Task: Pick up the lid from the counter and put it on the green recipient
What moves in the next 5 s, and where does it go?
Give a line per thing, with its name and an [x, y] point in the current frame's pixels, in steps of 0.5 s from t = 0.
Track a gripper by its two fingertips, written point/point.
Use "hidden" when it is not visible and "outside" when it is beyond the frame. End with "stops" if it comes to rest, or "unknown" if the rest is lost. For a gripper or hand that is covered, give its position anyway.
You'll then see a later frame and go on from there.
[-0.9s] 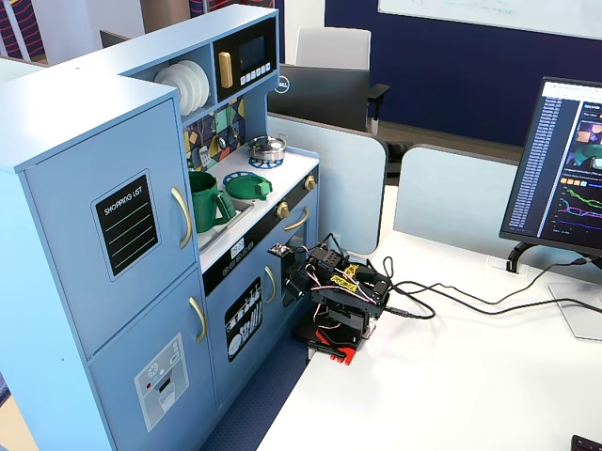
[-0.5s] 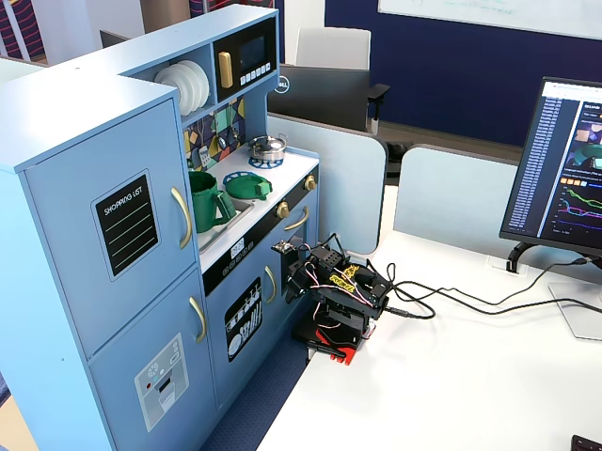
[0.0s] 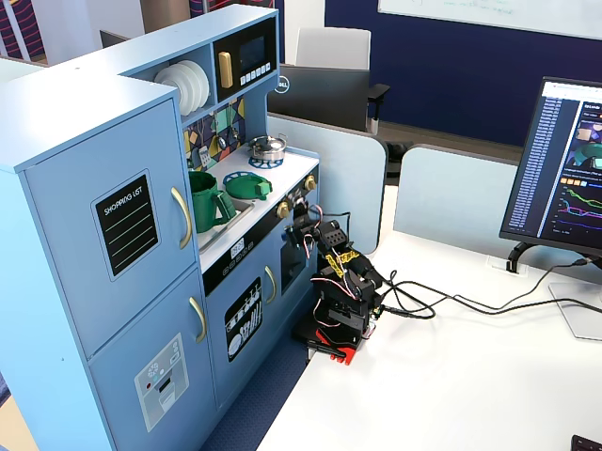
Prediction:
green lid: [248, 186] [248, 186] [248, 186] [248, 186] [243, 181] [224, 158] [204, 164] [197, 176] stops
black robot gripper: [284, 231]/[288, 228] [260, 202]/[266, 199] [252, 195]/[268, 191] [249, 191]/[265, 186] [251, 185]/[259, 181] [235, 162]/[244, 159] [217, 168]/[224, 163] [208, 178]/[216, 171] [205, 179]/[214, 173] [198, 184]/[217, 172] [232, 196]/[258, 182]

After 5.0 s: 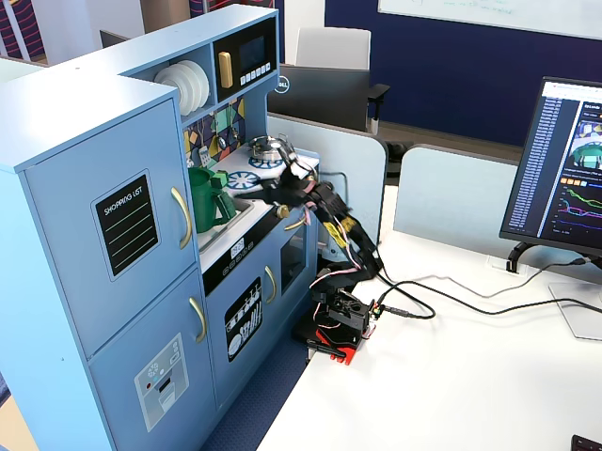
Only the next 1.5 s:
black robot gripper: [232, 196]/[258, 182] [269, 276]/[278, 269] [283, 306]/[286, 303] [283, 306]/[286, 303]

